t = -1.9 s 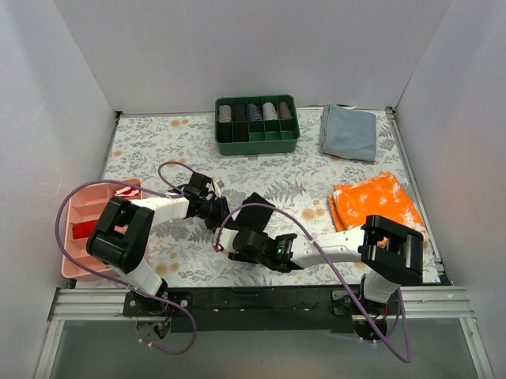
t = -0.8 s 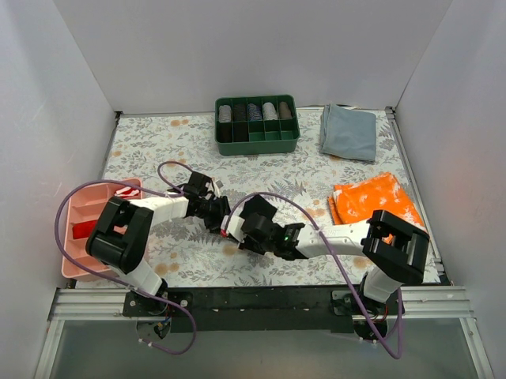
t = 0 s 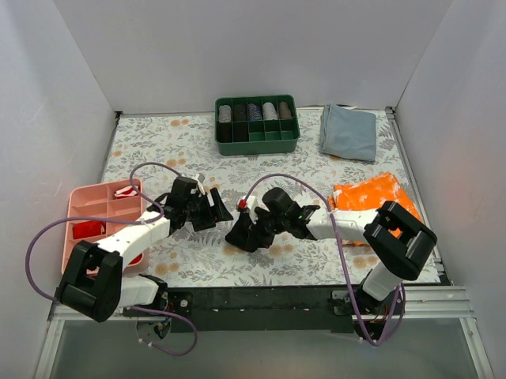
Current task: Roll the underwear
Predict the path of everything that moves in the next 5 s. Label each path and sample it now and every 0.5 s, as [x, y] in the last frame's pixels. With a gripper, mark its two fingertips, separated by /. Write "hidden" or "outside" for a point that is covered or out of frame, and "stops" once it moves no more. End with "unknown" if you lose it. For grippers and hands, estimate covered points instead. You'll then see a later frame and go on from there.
black underwear: [249, 230] [251, 230] [252, 229] [255, 228] [255, 228] [255, 228] [256, 226] [262, 224] [264, 224] [259, 224] [259, 224]
robot's left gripper: [216, 224]/[232, 218] [219, 229]/[234, 222] [221, 233]/[236, 227] [225, 234]/[238, 229] [233, 236]/[245, 232] [237, 234]/[243, 231] [240, 231]/[243, 230] [241, 232]/[243, 231] [238, 225]/[248, 221] [241, 231]/[251, 227] [247, 229]/[249, 228]
robot's right gripper: [246, 245]/[246, 245] [250, 245]/[250, 245] [252, 243]/[252, 243] [255, 238]/[255, 238] [255, 237]/[255, 237] [255, 237]/[255, 237] [258, 234]/[259, 233] [273, 231]/[275, 230] [267, 232]/[269, 231] [264, 233]/[265, 232] [262, 234]/[264, 232]

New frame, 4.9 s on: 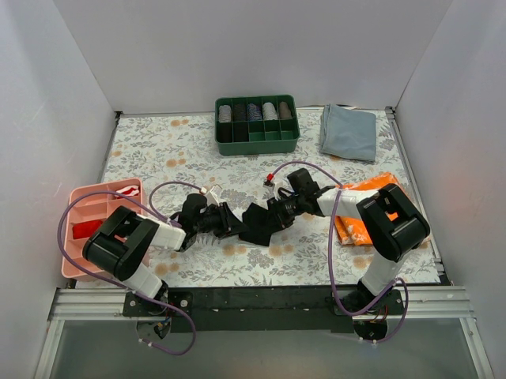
black underwear: [259, 224] [259, 224] [259, 224] [259, 224] [259, 224] [259, 225] [259, 229] [256, 235] [258, 236] stops
robot's left gripper: [247, 230]/[249, 228] [247, 227]/[249, 226] [248, 227]/[250, 226] [248, 228]/[250, 227] [248, 228]/[251, 227] [249, 228]/[251, 227] [246, 227]/[249, 226] [238, 225]/[248, 220] [232, 227]/[244, 221] [233, 234]/[245, 228] [235, 236]/[245, 231]
robot's right gripper: [263, 233]/[264, 232] [266, 237]/[276, 229] [266, 235]/[279, 218] [257, 248]/[267, 228] [260, 245]/[267, 227] [263, 237]/[264, 233] [261, 238]/[262, 235] [256, 245]/[257, 244] [259, 245]/[260, 244] stops

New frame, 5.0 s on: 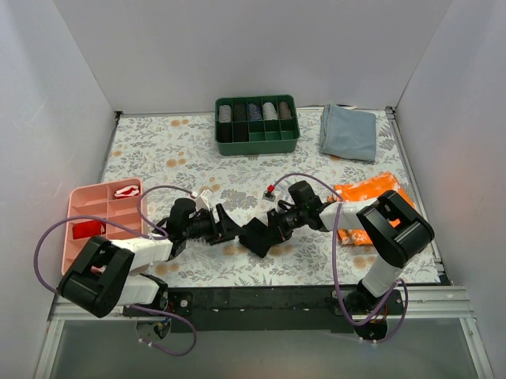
robot's left gripper: [235, 236]/[245, 231] [241, 239]/[249, 235] [245, 236]/[246, 235] [249, 234]/[250, 234] [249, 233]/[251, 232] [249, 233]/[251, 232] [249, 234]/[251, 233] [247, 233]/[251, 231] [242, 224]/[252, 219] [238, 237]/[249, 233] [242, 236]/[252, 232]
robot's right gripper: [261, 245]/[262, 244] [261, 245]/[262, 245] [261, 246]/[263, 244] [271, 241]/[279, 233] [267, 248]/[277, 234] [259, 248]/[269, 233] [263, 248]/[268, 240] [264, 244]/[266, 242] [263, 246]/[264, 244] stops

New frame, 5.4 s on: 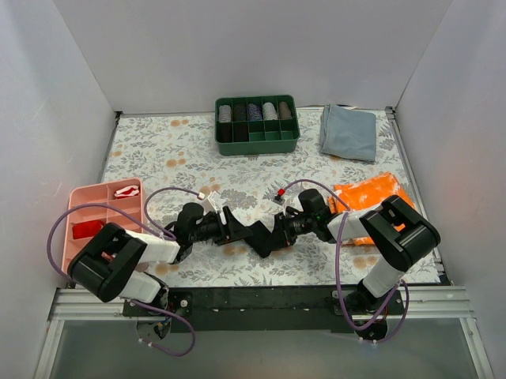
robot's left gripper: [243, 236]/[252, 232] [246, 239]/[253, 235] [251, 232]/[254, 231] [253, 231]/[255, 230] [252, 234]/[255, 233] [252, 234]/[255, 233] [252, 236]/[255, 234] [252, 236]/[256, 234] [250, 237]/[256, 234] [234, 224]/[249, 216] [232, 231]/[247, 224]
robot's right gripper: [264, 248]/[265, 247] [264, 248]/[265, 247] [265, 248]/[266, 247] [267, 248]/[273, 242] [271, 238]/[283, 224] [260, 257]/[271, 236] [259, 253]/[266, 237] [261, 255]/[268, 241] [263, 248]/[265, 244] stops

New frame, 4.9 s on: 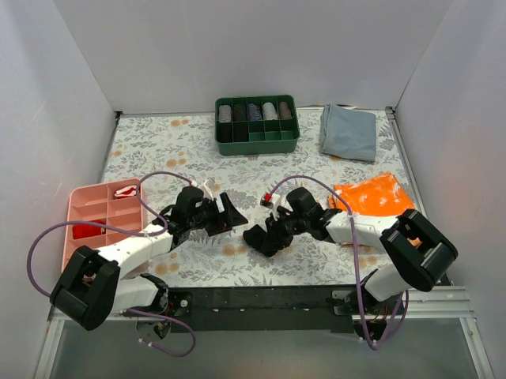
robot's left gripper: [232, 227]/[247, 220] [235, 236]/[249, 230] [242, 238]/[256, 232] [242, 235]/[253, 230] [240, 235]/[254, 229] [238, 239]/[251, 231] [247, 235]/[253, 232] [253, 230]/[256, 229] [259, 230]/[261, 229] stops
robot's right gripper: [262, 248]/[263, 246] [260, 248]/[261, 246] [259, 248]/[261, 246] [259, 248]/[260, 247] [258, 248]/[260, 247] [258, 248]/[260, 247] [258, 248]/[259, 247] [257, 242]/[268, 230] [261, 248]/[276, 227] [263, 254]/[276, 232] [269, 245]/[273, 237]

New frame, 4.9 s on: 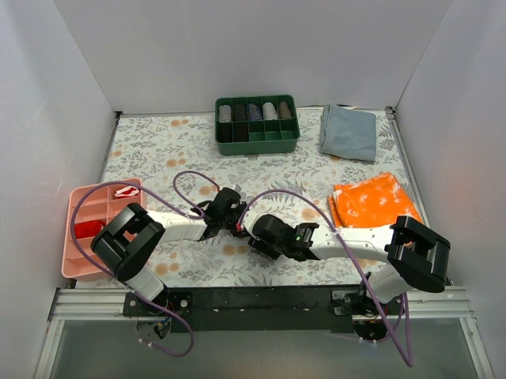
black underwear: [264, 240] [269, 239] [279, 209] [284, 145] [276, 121] [275, 127] [278, 137] [283, 147] [290, 157] stops
green divided tray: [257, 125] [257, 125] [257, 125] [257, 125] [257, 125] [257, 125] [261, 132] [266, 138] [274, 147] stops
robot's left gripper: [259, 232]/[262, 231] [248, 229]/[260, 223] [239, 201]/[256, 192] [226, 201]/[249, 191] [212, 195]/[235, 184] [209, 194]/[232, 182] [210, 194]/[233, 182] [214, 196]/[236, 184] [235, 155]/[252, 144] [236, 158]/[254, 149] [237, 166]/[255, 158]
robot's right gripper: [268, 246]/[274, 235] [272, 242]/[274, 240] [285, 208]/[288, 207] [290, 143]/[293, 142] [284, 122]/[287, 121] [279, 128]/[282, 127] [277, 139]/[280, 138] [289, 158]/[292, 156] stops

